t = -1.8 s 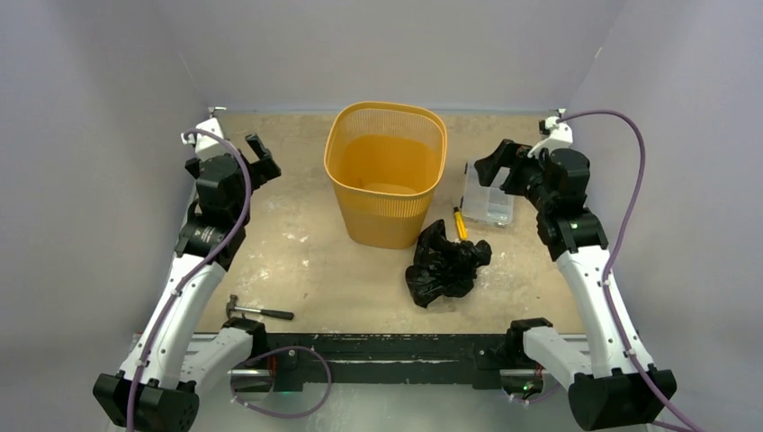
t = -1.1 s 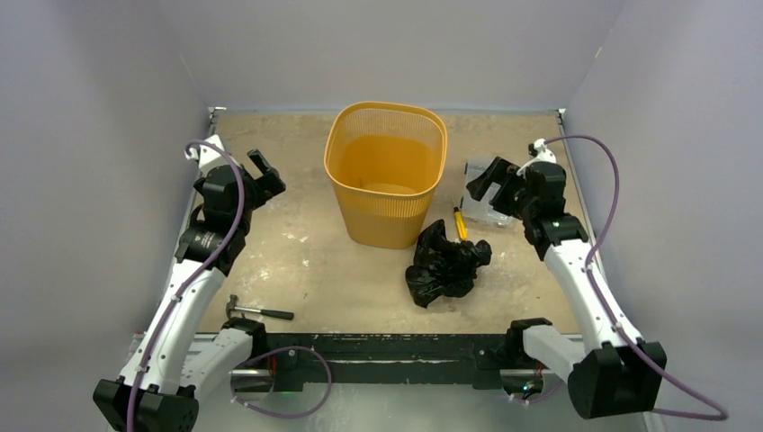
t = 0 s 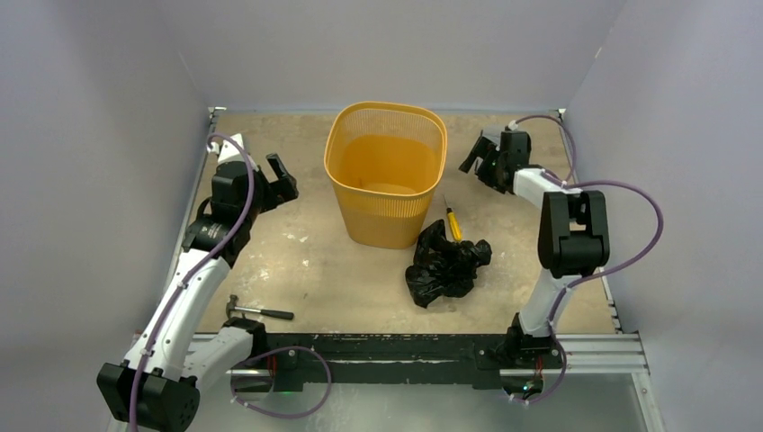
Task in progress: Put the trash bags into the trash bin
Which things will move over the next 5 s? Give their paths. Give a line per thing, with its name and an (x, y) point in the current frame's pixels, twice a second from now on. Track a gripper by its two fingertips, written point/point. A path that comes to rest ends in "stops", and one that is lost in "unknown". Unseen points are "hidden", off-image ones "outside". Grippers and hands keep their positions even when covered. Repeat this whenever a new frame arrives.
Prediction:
black trash bag: (445, 265) (445, 265) (445, 265) (445, 265) (445, 265) (445, 265) (445, 265) (445, 265) (445, 265) (438, 264) (411, 226)
yellow mesh trash bin: (385, 173) (385, 173) (385, 173) (379, 161) (360, 134) (339, 107) (334, 101) stops
robot's left gripper: (258, 192)/(294, 180) (263, 193)/(298, 181) (264, 196)/(299, 184) (264, 196)/(299, 183) (262, 199)/(297, 187) (267, 201)/(301, 190) (290, 214)/(321, 206) (330, 220)/(357, 219) (338, 221)/(364, 221) (344, 221)/(369, 221) (360, 224)/(384, 225)
robot's right gripper: (460, 168)/(485, 182) (462, 168)/(488, 174) (432, 220)/(454, 206) (414, 219)/(437, 206) (392, 163)/(418, 159) (365, 132)/(390, 128) (411, 154)/(443, 148) (445, 221)/(476, 220) (453, 241)/(487, 240) (460, 247)/(463, 246) (419, 191)/(419, 191)

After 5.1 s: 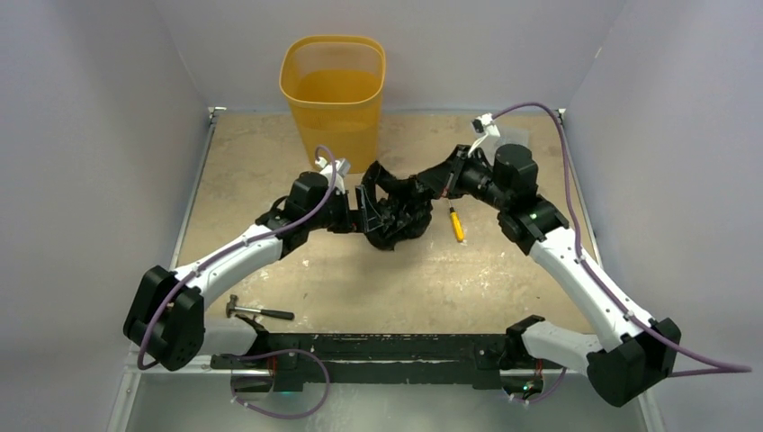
black trash bag: (399, 205) (408, 238) (409, 237) (391, 237) (374, 236) (356, 235) (361, 237) (368, 240) stops
yellow-handled screwdriver: (455, 221) (455, 221) (455, 221) (455, 221) (455, 221) (455, 221) (475, 224) (495, 228) (507, 235) hidden hidden
robot's left gripper: (358, 222)/(383, 222) (359, 221)/(380, 220) (372, 221)/(393, 220) (395, 224)/(399, 224) (356, 207)/(357, 207) (340, 221)/(342, 221) (351, 223)/(352, 223) (356, 224)/(357, 224) (360, 226)/(361, 226) (364, 221)/(365, 221) (368, 218)/(369, 218)
robot's right gripper: (420, 174)/(420, 174) (426, 231)/(426, 231) (419, 217)/(419, 217) (419, 220)/(420, 219) (425, 191)/(449, 191) (410, 214)/(434, 216) (430, 207)/(455, 211) (450, 211)/(478, 214) (457, 225)/(487, 234) (435, 203)/(456, 196) (405, 237)/(422, 223)

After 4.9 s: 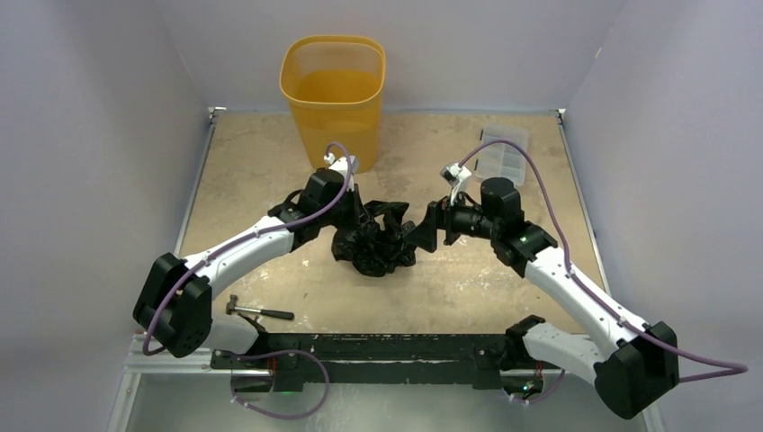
black trash bag: (373, 240) (373, 236) (371, 219) (371, 221) (368, 232) (368, 236) (369, 236) (368, 226) (367, 216) (367, 223) (370, 229)
robot's left gripper: (368, 218)/(369, 218) (368, 217)/(369, 217) (333, 186)/(335, 186) (342, 214)/(344, 214) (341, 202)/(369, 207) (343, 209)/(369, 213) (361, 215)/(362, 215) (304, 136)/(305, 136) (335, 199)/(336, 199) (348, 209)/(349, 209) (355, 214)/(356, 214)
robot's right gripper: (405, 237)/(422, 223) (403, 239)/(411, 231) (441, 203)/(441, 203) (427, 226)/(427, 226) (418, 237)/(418, 237) (420, 238)/(420, 238) (426, 231)/(426, 231) (442, 185)/(443, 185) (413, 207)/(419, 206) (421, 234)/(434, 237) (423, 261)/(436, 271)

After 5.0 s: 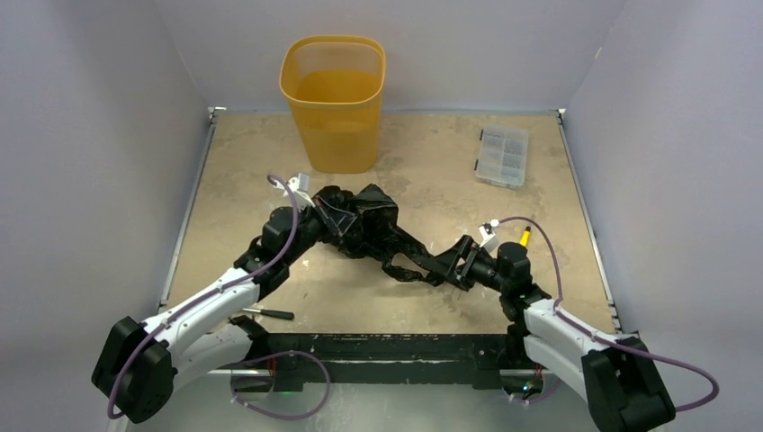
black trash bag: (371, 229) (367, 224) (364, 221) (359, 220) (353, 216) (354, 215) (350, 220) (350, 221) (358, 221) (366, 222) (369, 223)
robot's left gripper: (354, 214)/(355, 214) (343, 209)/(343, 208) (333, 198)/(333, 197) (329, 197)/(330, 196) (323, 182)/(323, 181) (322, 184)/(322, 183) (319, 193)/(319, 193) (319, 194)/(319, 194) (322, 203)/(325, 197) (342, 189)/(358, 185) (342, 207)/(367, 209)
robot's right gripper: (424, 262)/(436, 273) (424, 253)/(437, 262) (427, 237)/(436, 248) (416, 236)/(423, 244) (417, 241)/(425, 249) (397, 251)/(402, 257) (400, 230)/(405, 241) (404, 229)/(406, 233) (416, 209)/(416, 209) (426, 207)/(426, 207) (425, 206)/(425, 206)

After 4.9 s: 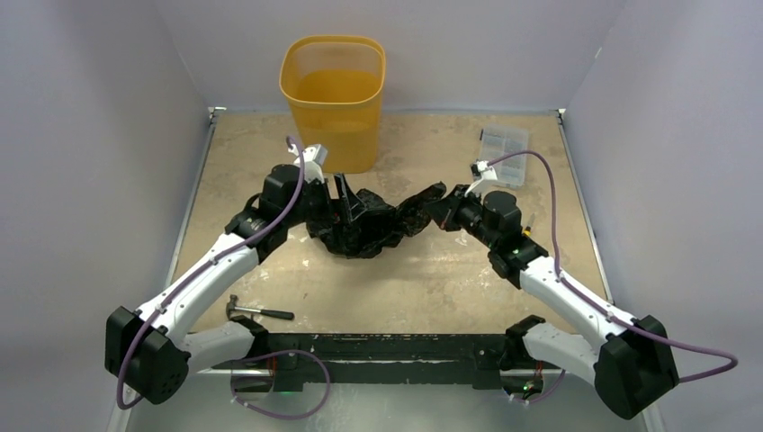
black trash bag: (370, 223) (368, 223) (367, 223) (369, 220) (366, 220) (370, 217) (381, 208) (392, 199) (438, 99) (453, 100) (460, 98)
robot's left gripper: (341, 206)/(366, 206) (345, 208)/(370, 215) (343, 224)/(364, 234) (350, 212)/(351, 212) (354, 207)/(355, 207) (353, 205)/(354, 205) (372, 126)/(373, 126) (392, 198)/(393, 199) (386, 67)/(387, 68) (364, 259)/(365, 259) (324, 69)/(325, 70)
robot's right gripper: (425, 205)/(425, 205) (423, 205)/(423, 205) (422, 205)/(422, 205) (425, 208)/(430, 208) (427, 208)/(437, 213) (432, 217)/(437, 220) (451, 111)/(451, 111) (472, 160)/(472, 160) (545, 74)/(546, 74) (467, 227)/(467, 227) (603, 99)/(604, 99)

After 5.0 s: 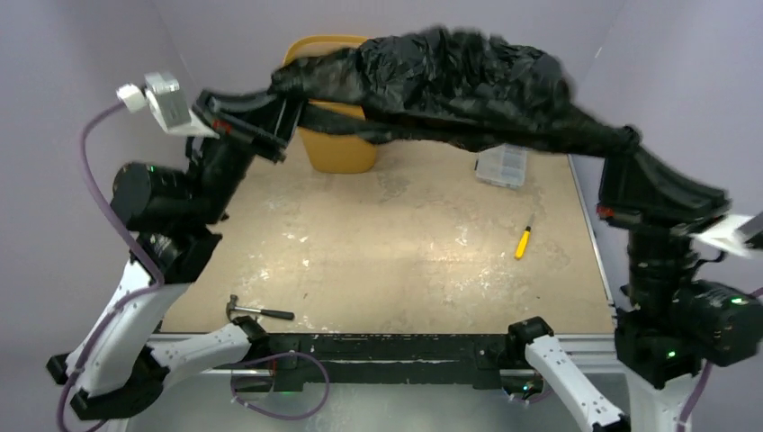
black trash bag: (447, 93) (438, 107) (419, 125) (413, 148) (426, 170) (409, 204) (416, 190) (416, 190) (413, 191) (414, 195) (417, 196)
robot's left gripper: (318, 82)/(319, 83) (361, 219)/(362, 219) (336, 155)/(337, 155) (349, 153)/(351, 153) (351, 232)/(352, 232) (352, 168)/(353, 168) (378, 158)/(379, 158) (382, 160)/(383, 161) (384, 166)/(385, 166) (402, 167)/(404, 167) (405, 173)/(410, 172)
robot's right gripper: (600, 114)/(601, 114) (471, 188)/(471, 188) (519, 137)/(519, 137) (483, 147)/(484, 147) (464, 199)/(464, 199) (474, 147)/(476, 147) (443, 153)/(445, 151) (436, 166)/(450, 163) (432, 175)/(437, 172) (420, 200)/(426, 190) (403, 204)/(412, 194)

